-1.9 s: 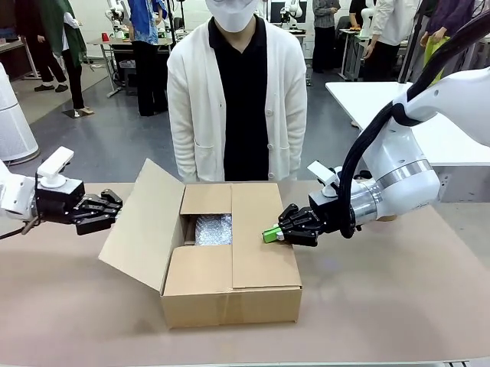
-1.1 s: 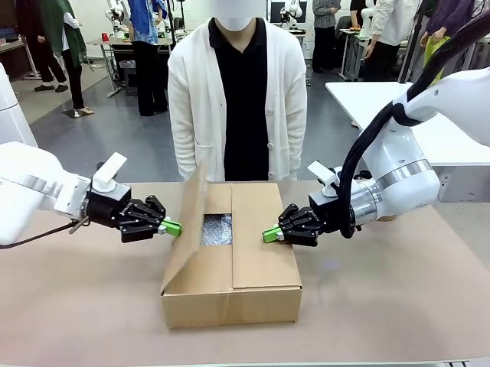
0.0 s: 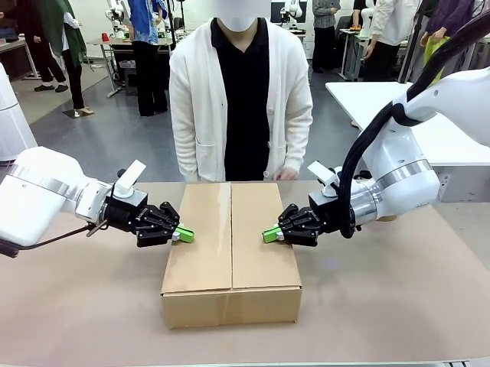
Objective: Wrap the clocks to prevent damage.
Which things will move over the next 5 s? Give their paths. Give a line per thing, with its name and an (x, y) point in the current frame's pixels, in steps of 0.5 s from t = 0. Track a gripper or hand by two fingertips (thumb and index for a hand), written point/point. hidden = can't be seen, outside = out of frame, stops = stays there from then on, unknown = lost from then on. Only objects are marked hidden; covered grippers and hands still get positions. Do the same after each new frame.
roll of brown packing tape: (384, 204) (384, 204) (351, 177) (266, 149) (243, 148) (238, 168) (234, 186) (232, 196) (227, 197) (227, 202) (227, 204)
hand on the left: outside (204, 189)/(199, 196) (232, 173)/(231, 183) (247, 144)/(252, 158) (233, 135)/(234, 132) (229, 150)/(232, 155) (226, 170)/(228, 179) (221, 200)/(221, 209) (220, 250)/(218, 260) (229, 284)/(227, 296) (231, 296)/(226, 312)
hand on the right: (275, 179)/(279, 189) (341, 188)/(352, 192) (341, 164)/(351, 170) (281, 135)/(278, 147) (257, 134)/(261, 146) (239, 147)/(247, 158) (228, 159)/(239, 171) (226, 169)/(237, 182) (224, 172)/(235, 186) (225, 185)/(241, 200) (226, 188)/(242, 204)

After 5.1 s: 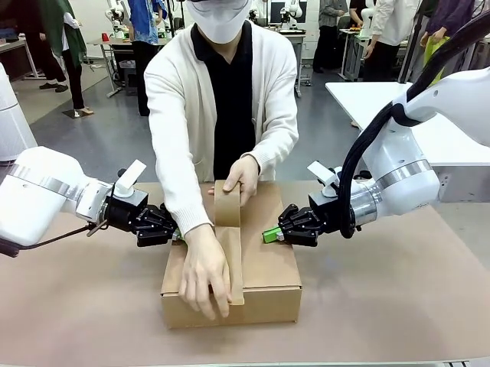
roll of brown packing tape: (227, 204) (227, 204) (225, 190) (224, 174) (225, 166) (228, 169) (229, 179) (229, 186) (231, 185) (290, 186) (372, 190)
hand on the left: (231, 299)/(226, 316) (245, 281)/(239, 301) (255, 270)/(239, 303) (256, 269)/(240, 302) (256, 270)/(240, 302) (256, 270)/(240, 302) (256, 271)/(240, 301) (259, 249)/(244, 281) (253, 202)/(248, 225) (238, 181)/(241, 196) (221, 179)/(226, 191)
hand on the right: (226, 189)/(242, 205) (227, 186)/(240, 204) (222, 164)/(233, 182) (217, 149)/(230, 162) (220, 143)/(230, 155) (226, 149)/(233, 160) (227, 165)/(236, 174) (229, 175)/(238, 182) (228, 173)/(238, 181) (281, 173)/(292, 180) (355, 178)/(368, 182)

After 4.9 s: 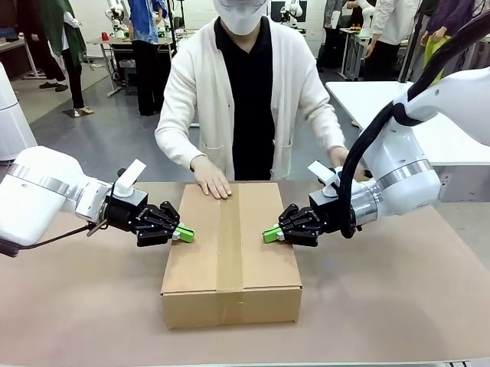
brown cardboard box: (231, 255) (231, 255) (231, 255) (231, 255) (231, 254) (231, 252) (229, 242) (247, 199) (302, 163) (351, 123) (375, 115)
roll of brown packing tape: (367, 188) (390, 200) stops
hand on the left: (224, 181)/(230, 194) (210, 168)/(207, 178) (185, 184)/(181, 193) outside outside outside (190, 173)/(177, 196) (205, 146)/(196, 166) (240, 127)/(245, 146) (293, 109)/(315, 122) (332, 106)/(354, 115)
hand on the right: (351, 176)/(364, 180) (371, 187)/(384, 190) (283, 183)/(286, 191) (276, 183)/(281, 191) (274, 182)/(283, 195) (272, 180)/(284, 199) (270, 172)/(284, 196) (272, 145)/(286, 162) (287, 120)/(302, 131) (315, 94)/(322, 102) (322, 90)/(332, 96)
robot's left gripper: (194, 238)/(194, 238) (194, 238)/(194, 238) (183, 233)/(183, 233) (119, 156)/(119, 156) (76, 139)/(76, 138) (76, 140)/(76, 139) (76, 139)/(77, 139) (76, 139)/(76, 139) (76, 139)/(76, 139) (76, 139)/(76, 139) (62, 142)/(78, 130)
robot's right gripper: (263, 237)/(263, 237) (263, 237)/(263, 237) (273, 232)/(274, 232) (327, 169)/(327, 170) (373, 148)/(373, 148) (372, 146)/(372, 147) (372, 146)/(372, 146) (372, 146)/(372, 146) (372, 146)/(372, 146) (372, 146)/(372, 146) (371, 133)/(384, 153)

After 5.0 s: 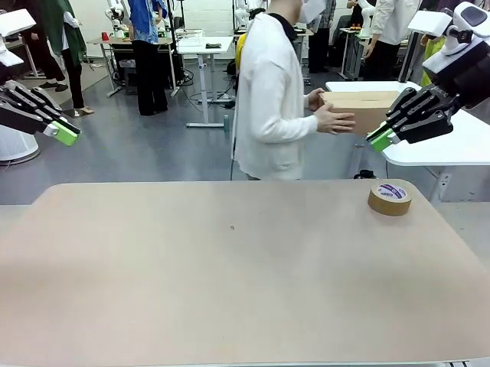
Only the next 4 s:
brown cardboard box: (375, 115) (406, 115) (423, 117) (432, 119) stops
hand on the left: (332, 106)/(354, 115) (377, 106)/(397, 115) (399, 114)/(418, 120) (409, 117)/(428, 122) (413, 119)/(432, 125) (413, 122)/(431, 129) stops
hand on the right: (322, 90)/(332, 96) (357, 91)/(366, 96) (376, 91)/(384, 97) (385, 95)/(393, 101) (385, 98)/(393, 104) stops
robot's left gripper: (62, 142)/(78, 130) (59, 143)/(78, 128) (57, 143)/(78, 126) (50, 132)/(69, 116) (13, 138)/(30, 121) (8, 138)/(24, 121) stops
robot's right gripper: (371, 133)/(384, 153) (369, 137)/(379, 153) (371, 132)/(386, 155) (377, 115)/(389, 136) (389, 132)/(401, 153) (392, 138)/(405, 159) stops

